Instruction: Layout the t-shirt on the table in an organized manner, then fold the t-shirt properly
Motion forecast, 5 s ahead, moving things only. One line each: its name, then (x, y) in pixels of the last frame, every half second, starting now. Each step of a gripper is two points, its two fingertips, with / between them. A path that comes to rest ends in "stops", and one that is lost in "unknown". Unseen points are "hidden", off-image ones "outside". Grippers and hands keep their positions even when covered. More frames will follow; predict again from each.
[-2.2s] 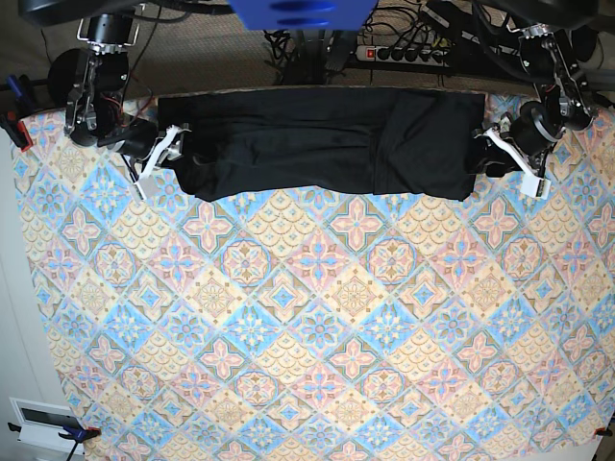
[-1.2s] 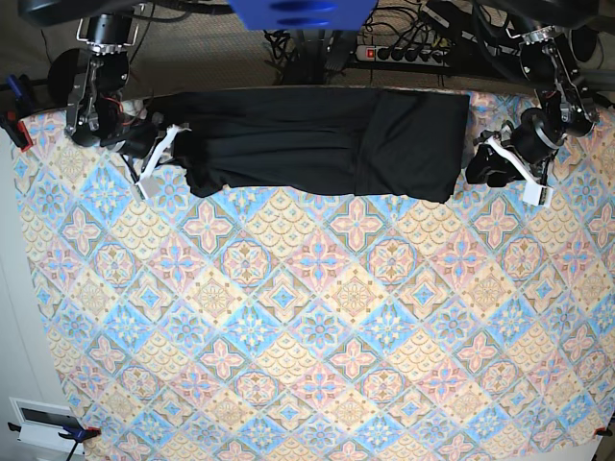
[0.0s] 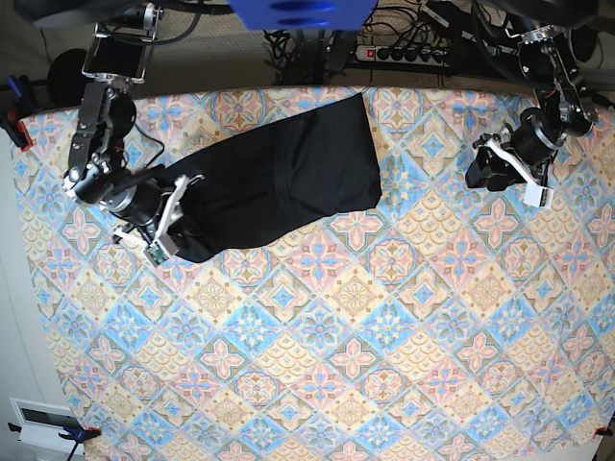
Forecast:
black t-shirt: (277, 181) (290, 175) (303, 169) (311, 165) (310, 164) (309, 163) (309, 162) (313, 160) (317, 160) stops
robot's left gripper: (486, 189)/(468, 185) (486, 188)/(468, 184) (486, 187)/(468, 183) (481, 186)/(463, 182) (455, 184)/(438, 178) (455, 190)/(437, 184) (455, 189)/(437, 183) (455, 189)/(437, 183) (445, 191)/(427, 182) (407, 176)/(390, 161) (419, 172)/(402, 161)
robot's right gripper: (182, 229)/(180, 231) (281, 193)/(279, 195) (345, 180)/(343, 183) (350, 166)/(344, 177) (306, 187)/(297, 197) (294, 221)/(285, 230) (281, 210)/(273, 219) (346, 171)/(343, 177) (354, 172)/(352, 178) (308, 162)/(305, 168) (321, 127)/(315, 140)

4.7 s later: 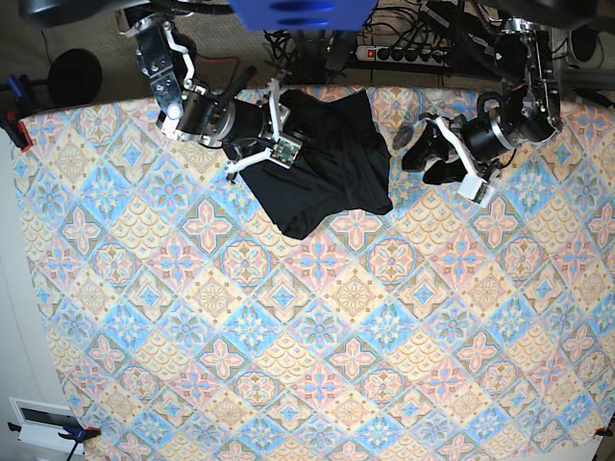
black t-shirt: (318, 161) (318, 161) (318, 161) (310, 175) (311, 180) (311, 180) (311, 180) (310, 182) (312, 183) (318, 180) (321, 180)
robot's left gripper: (421, 177)/(403, 164) (415, 162)/(398, 153) (397, 147)/(382, 134) (383, 191)/(366, 182) (377, 215)/(360, 208) (401, 190)/(381, 179) (360, 171)/(342, 158) (345, 168)/(337, 162) (399, 198)/(398, 197) (400, 144)/(399, 144) (409, 160)/(395, 152)
robot's right gripper: (300, 133)/(294, 144) (330, 135)/(325, 148) (335, 137)/(329, 154) (334, 137)/(329, 153) (331, 154)/(325, 170) (304, 185)/(295, 201) (291, 191)/(282, 206) (291, 191)/(283, 206) (291, 191)/(282, 206) (290, 189)/(281, 204) (297, 182)/(290, 197)

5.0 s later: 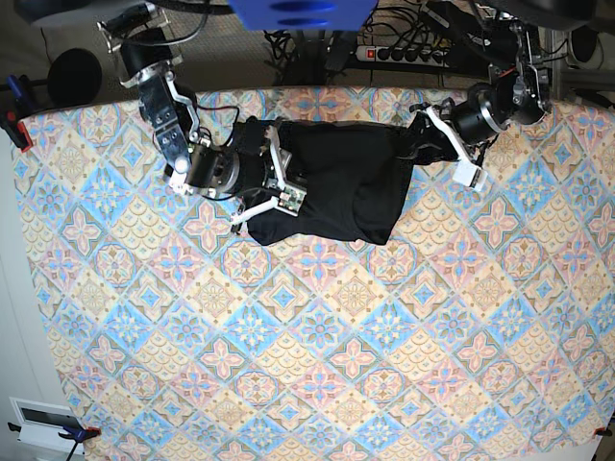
black t-shirt: (321, 180) (321, 179) (321, 179) (322, 177) (317, 183) (312, 188) (310, 188) (310, 188) (310, 190) (302, 207) (293, 220)
robot's left gripper: (409, 160)/(395, 152) (413, 159)/(396, 151) (413, 160)/(396, 153) (413, 163)/(396, 156) (413, 164)/(397, 157) (413, 164)/(396, 157) (374, 152)/(359, 142) (336, 136)/(335, 135) (354, 159)/(353, 158) (364, 212)/(364, 211) (309, 249)/(308, 248)
robot's right gripper: (297, 182)/(290, 197) (287, 229)/(280, 243) (287, 211)/(280, 224) (301, 192)/(295, 206) (269, 239)/(268, 240) (243, 236)/(242, 237) (254, 249)/(243, 262) (251, 245)/(249, 248) (246, 225)/(243, 229) (239, 186)/(237, 190) (214, 189)/(212, 193)

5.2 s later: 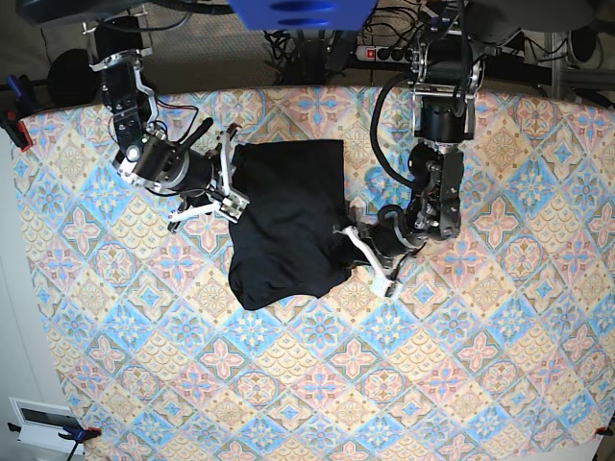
black t-shirt: (290, 223) (290, 223) (293, 220) (291, 223) (264, 236) (237, 248) (210, 261) (206, 260) (206, 260) (200, 260) (175, 261)
robot's left gripper: (328, 261)/(327, 261) (424, 238)/(423, 238) (424, 216)/(424, 216) (424, 216)/(424, 216) (425, 215)/(424, 215) (443, 221)/(442, 221) (450, 225)/(450, 225) (450, 220)/(449, 220) (448, 220)/(448, 220) (447, 220)/(447, 220) (446, 216)/(445, 216)
robot's right gripper: (236, 190)/(233, 194) (295, 193)/(295, 193) (320, 197)/(320, 197) (322, 232)/(322, 232) (366, 181)/(366, 181) (310, 199)/(310, 199) (237, 223)/(237, 223) (261, 228)/(261, 228) (272, 267)/(272, 267) (275, 260)/(275, 260) (222, 277)/(222, 277)

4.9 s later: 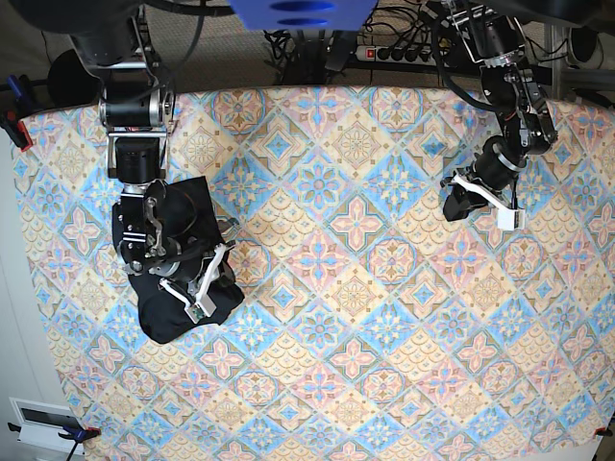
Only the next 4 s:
robot's left gripper: (447, 219)/(446, 219) (446, 216)/(445, 216) (451, 202)/(450, 202) (492, 153)/(491, 153) (509, 62)/(508, 62) (487, 17)/(486, 18) (413, 30)/(412, 29) (380, 27)/(379, 27) (368, 37)/(367, 37)
robot's right gripper: (229, 274)/(229, 274) (212, 281)/(212, 281) (214, 287)/(213, 287) (163, 160)/(163, 160) (134, 55)/(134, 55) outside (197, 3)/(197, 3) (204, 14)/(204, 14) (208, 26)/(208, 26)

